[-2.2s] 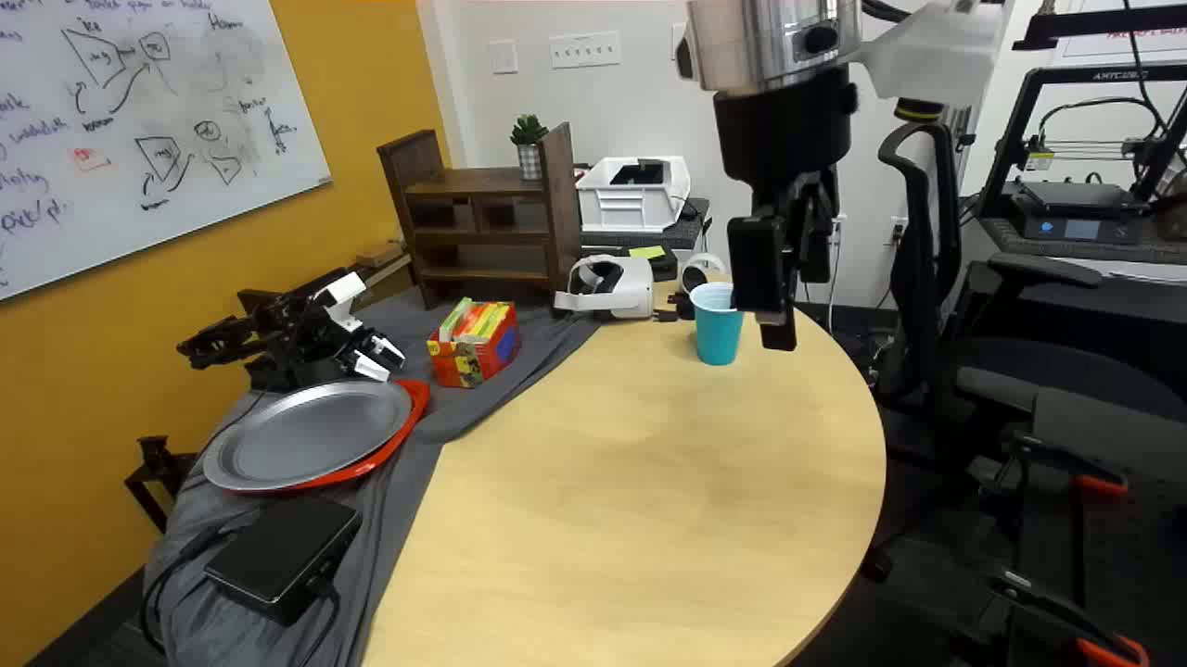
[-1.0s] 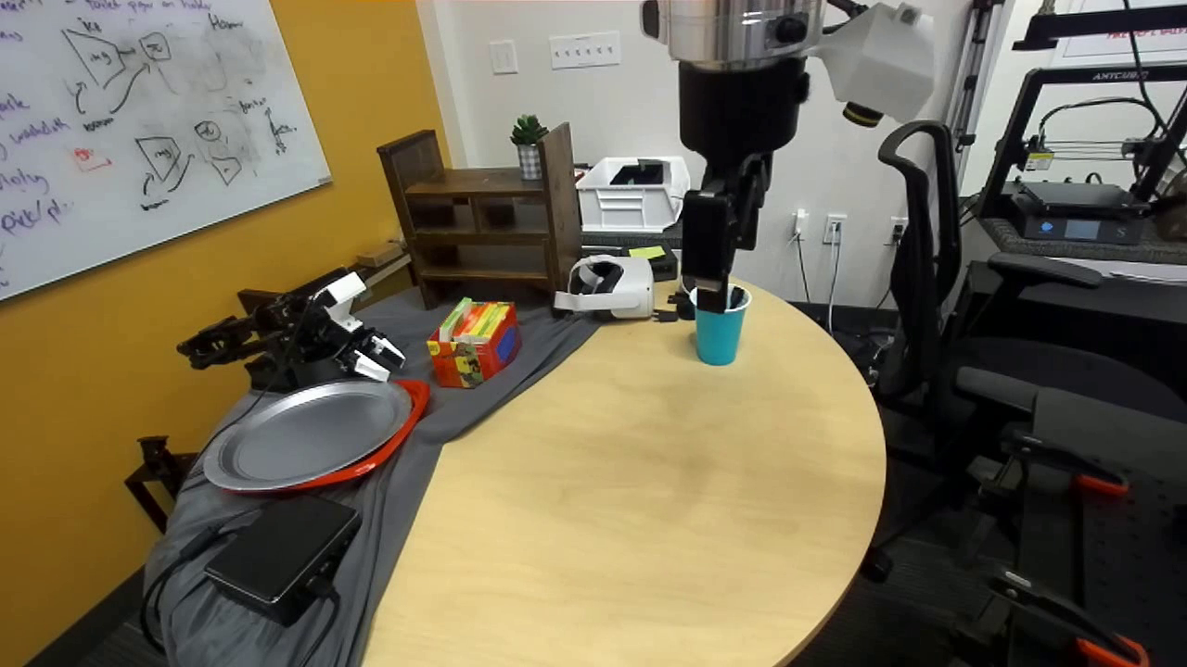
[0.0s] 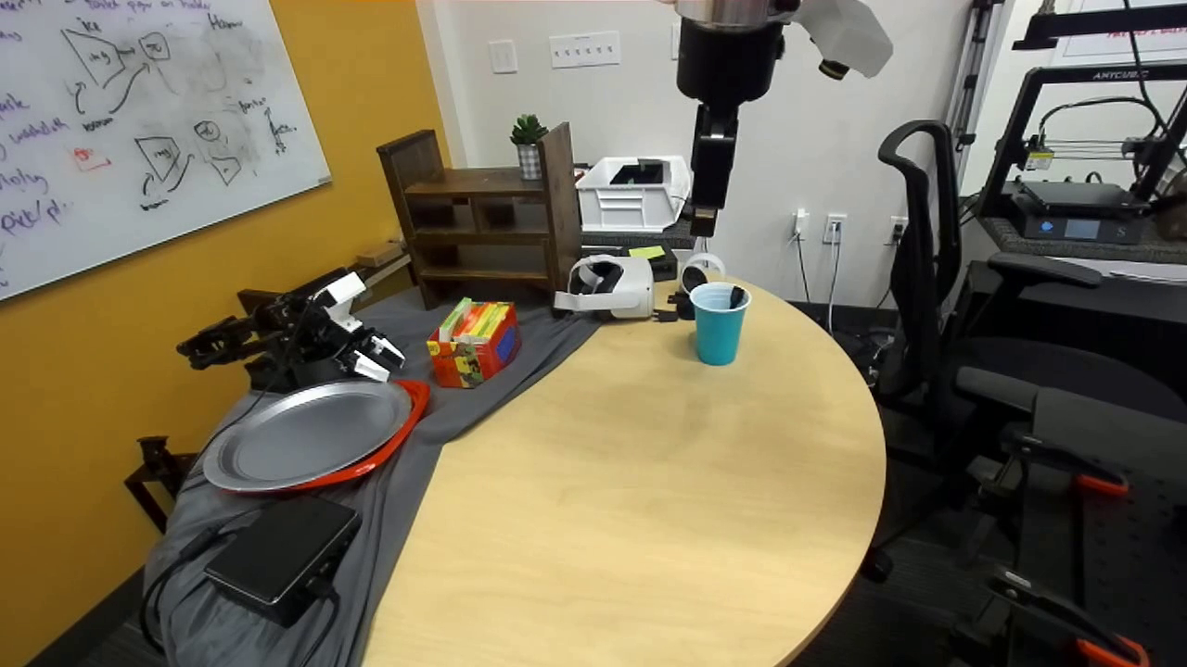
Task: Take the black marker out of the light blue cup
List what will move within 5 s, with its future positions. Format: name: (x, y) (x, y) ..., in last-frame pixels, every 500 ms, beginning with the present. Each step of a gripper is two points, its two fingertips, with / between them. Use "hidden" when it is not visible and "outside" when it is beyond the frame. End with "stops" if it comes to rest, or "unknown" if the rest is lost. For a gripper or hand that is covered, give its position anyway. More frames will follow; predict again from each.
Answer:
gripper: (702, 185)/(699, 233) (699, 172)/(714, 216) (695, 168)/(724, 206) (695, 185)/(732, 216) (703, 202)/(740, 231) (711, 208)/(749, 236) (712, 211)/(749, 239) (712, 229)/(748, 255) (707, 232)/(734, 254) (712, 245)/(733, 259) (717, 255)/(736, 266)

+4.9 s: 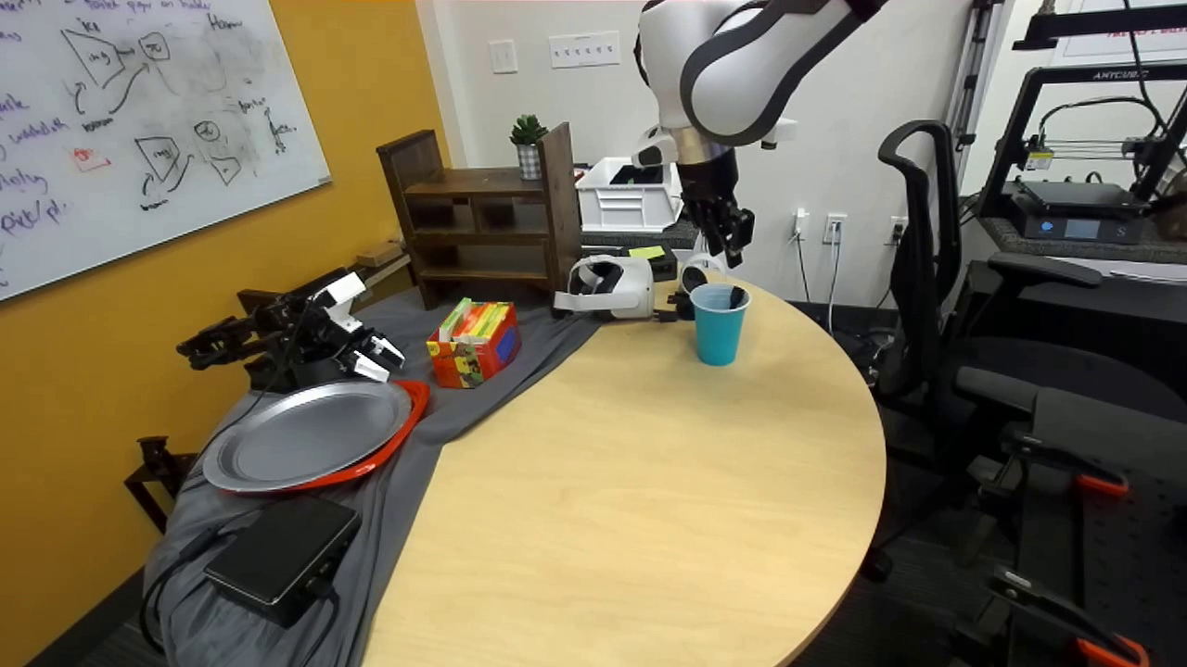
gripper: (716, 254)/(733, 265) (722, 262)/(743, 274) (728, 278)/(740, 285) (723, 282)/(736, 289) (713, 285)/(729, 294) (708, 291)/(724, 300) (710, 296)/(725, 304) (714, 298)/(730, 307) (721, 303)/(736, 311) (724, 306)/(737, 313) (729, 309)/(733, 311)

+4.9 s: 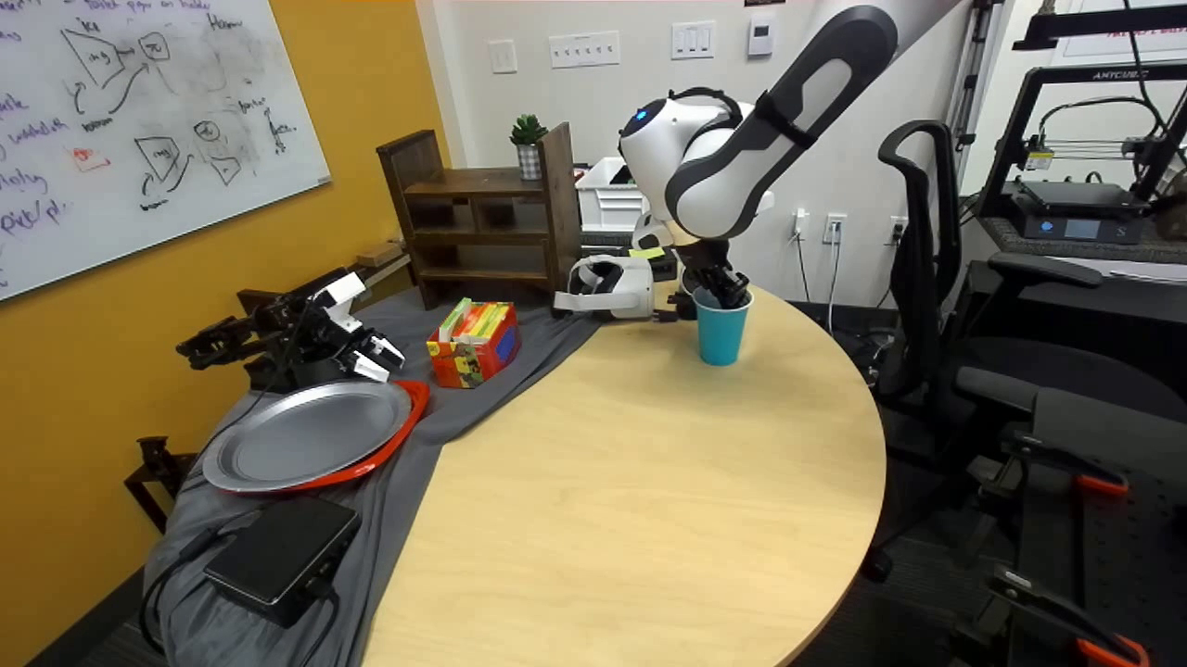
black and white marker: (727, 321) (725, 320) (721, 311) (731, 292) (734, 273) (721, 266) (697, 272) (660, 316) (625, 354) (591, 375) (563, 390)
gripper: (729, 309)/(733, 311) (726, 306)/(730, 309) (722, 295)/(726, 297) (732, 275)/(736, 277) (734, 252)/(738, 254) (724, 243)/(729, 245) (697, 256)/(702, 259) (662, 293)/(667, 296) (627, 334)/(632, 338) (595, 354)/(599, 358) (569, 370)/(572, 375)

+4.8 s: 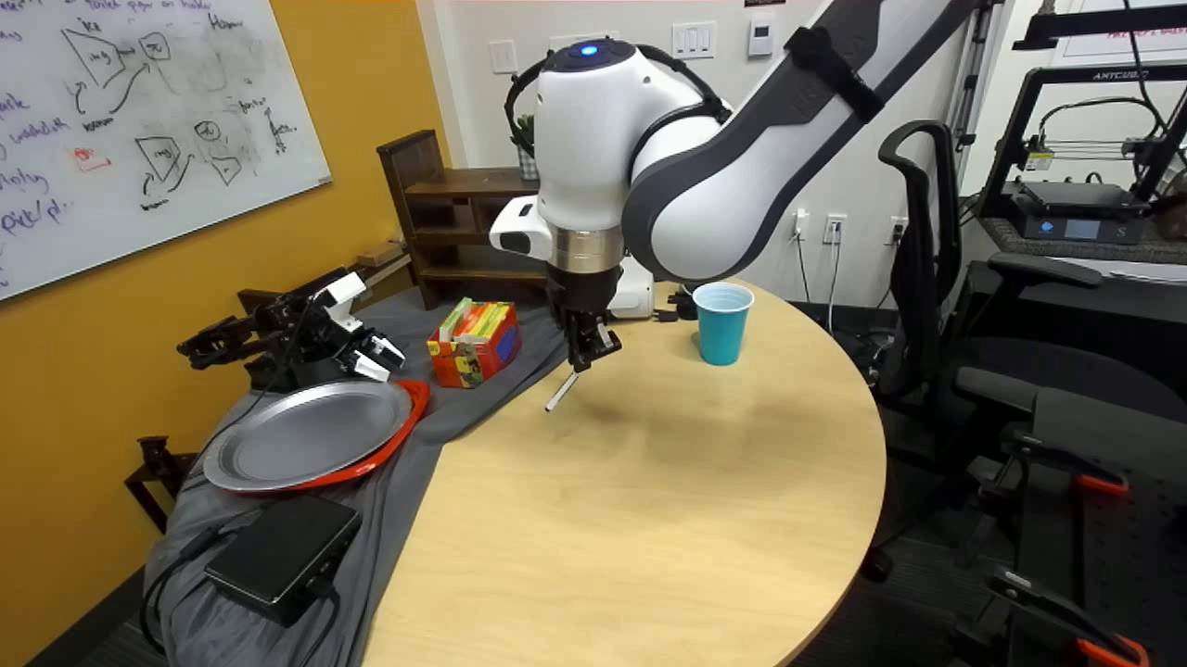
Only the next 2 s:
black and white marker: (568, 384) (555, 401) (563, 427) (571, 452) (571, 452)
gripper: (575, 362)/(579, 367) (567, 382)/(570, 387) (566, 383)/(580, 408) (563, 361)/(589, 412) (561, 342)/(585, 394)

